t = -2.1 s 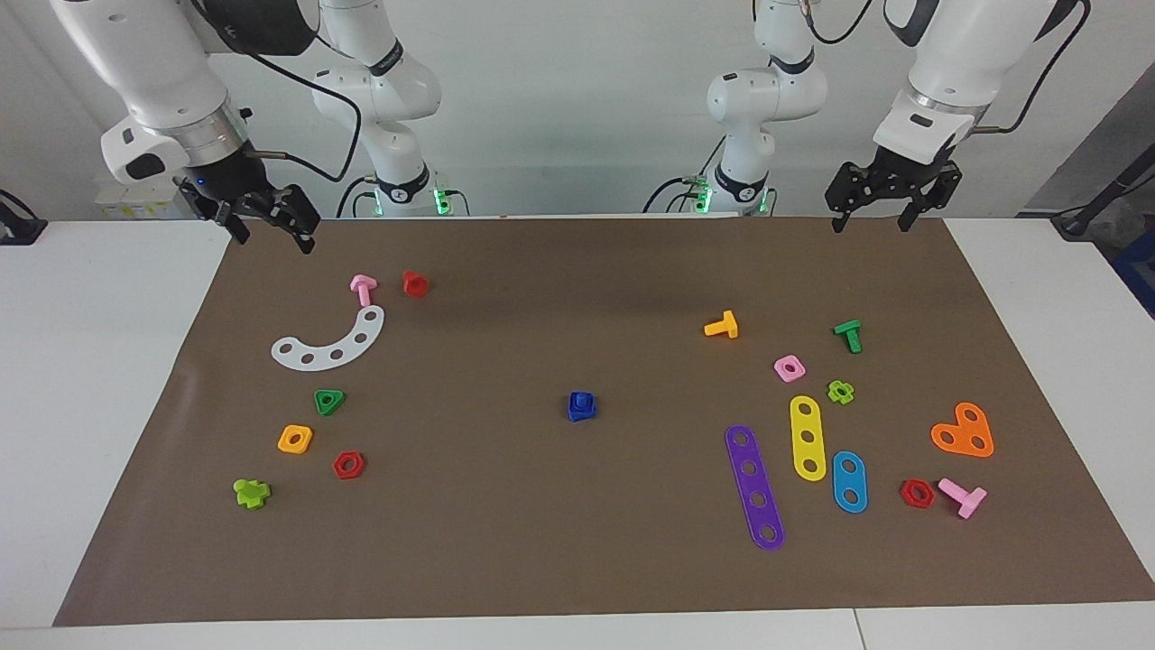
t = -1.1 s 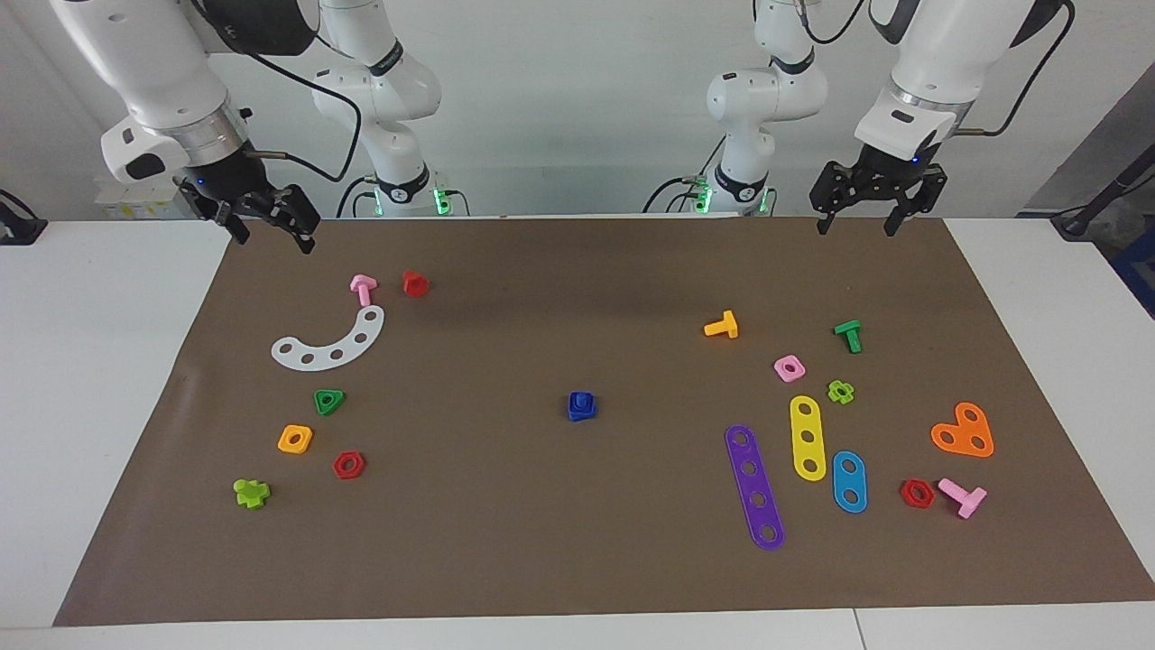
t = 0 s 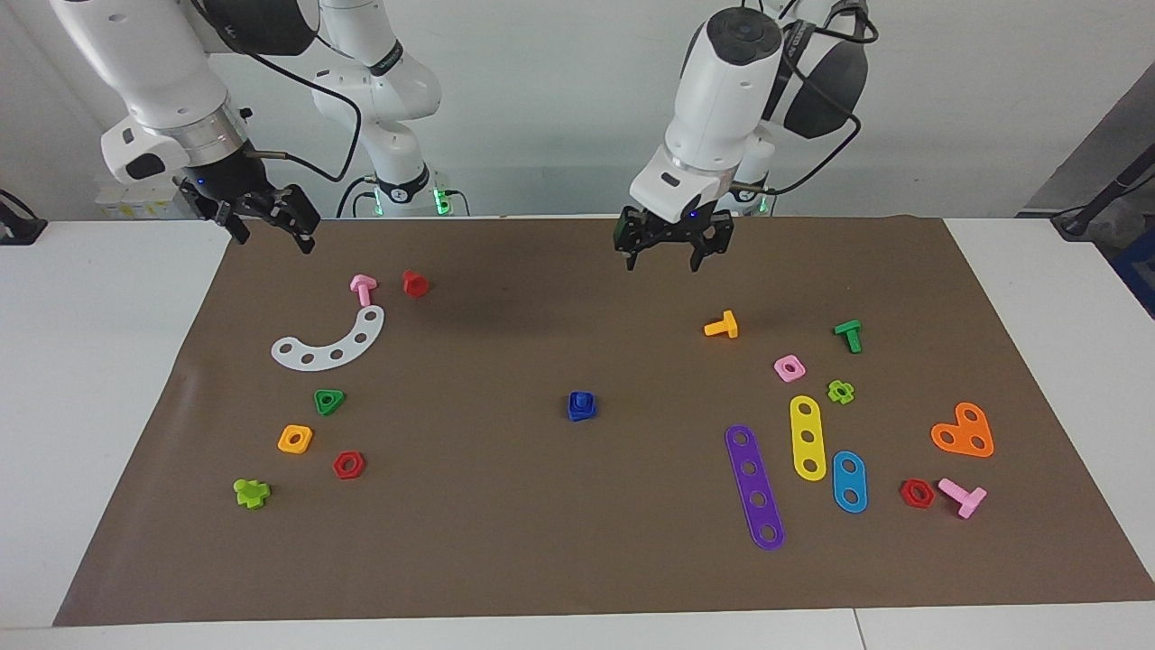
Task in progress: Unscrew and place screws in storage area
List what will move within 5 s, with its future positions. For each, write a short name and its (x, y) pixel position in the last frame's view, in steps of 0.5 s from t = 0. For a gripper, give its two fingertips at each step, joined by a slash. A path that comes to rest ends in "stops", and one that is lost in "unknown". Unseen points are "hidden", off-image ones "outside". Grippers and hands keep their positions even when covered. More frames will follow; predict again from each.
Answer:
robot's left gripper: (634, 266)/(693, 267) (579, 321)/(636, 321) (556, 368)/(608, 366) (574, 404)/(621, 402) (569, 405)/(614, 405) (570, 411)/(614, 410) (564, 407)/(604, 408) (562, 404)/(598, 406) stops

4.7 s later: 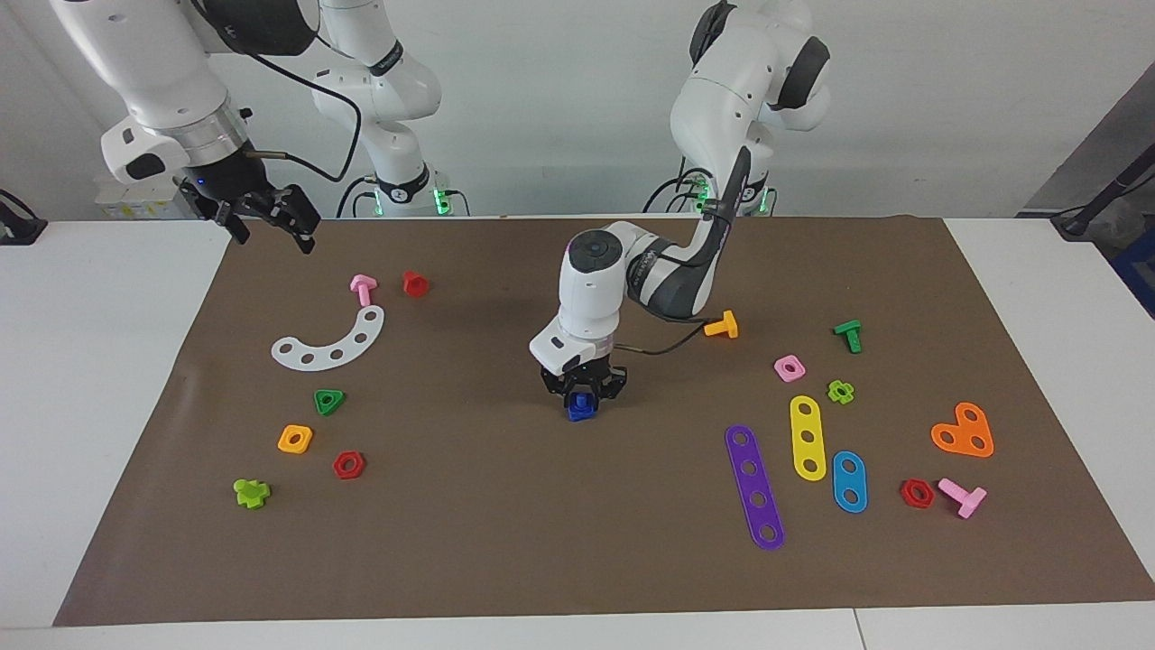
blue square nut: (581, 401) (581, 401) (582, 395) (626, 404) (710, 403) (750, 394) stops
robot's left gripper: (567, 405)/(594, 407) (569, 406)/(593, 408) (571, 400)/(596, 402) (590, 399)/(617, 399) (705, 406)/(732, 406) (748, 388)/(773, 391) (741, 389)/(765, 392) (741, 381)/(793, 387) (815, 353)/(871, 353) (847, 310)/(906, 308) (847, 272)/(911, 271)
robot's right gripper: (246, 239)/(307, 248) (246, 239)/(307, 248) (246, 239)/(307, 248) (246, 239)/(307, 248) (246, 239)/(307, 248) (246, 239)/(307, 248) (246, 239)/(307, 248) (246, 239)/(307, 248) (266, 250)/(328, 256) (427, 305)/(485, 312) (542, 365)/(595, 373)

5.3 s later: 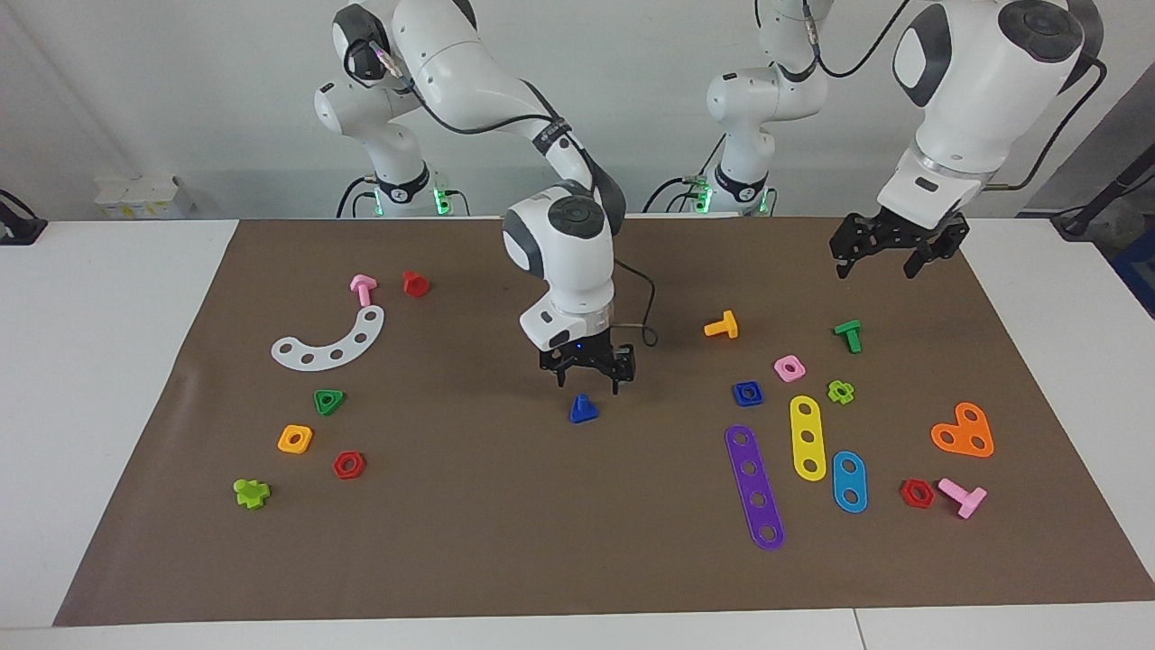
blue triangular-head screw: (583, 410) (583, 410) (583, 410) (583, 410) (583, 410) (582, 410) (572, 417) (430, 409) (383, 400) stops
robot's right gripper: (562, 384)/(612, 391) (567, 407)/(598, 410) (566, 408)/(593, 411) (569, 409)/(590, 411) (570, 409)/(591, 410) (574, 409)/(589, 409) (564, 413)/(575, 414) (386, 399)/(398, 401) (368, 398)/(378, 398) (359, 395)/(379, 396) (268, 335)/(322, 345)

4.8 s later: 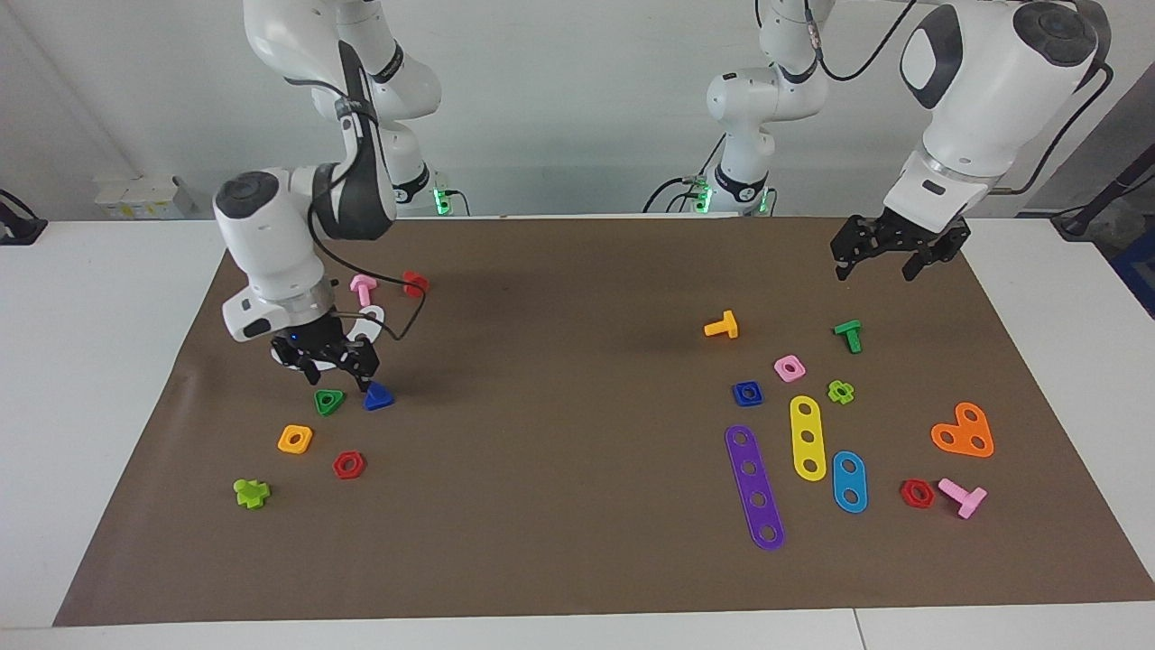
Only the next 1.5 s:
robot's right gripper: (317, 380)/(362, 387) (227, 248)/(287, 256) (236, 228)/(297, 234) (242, 227)/(305, 233)

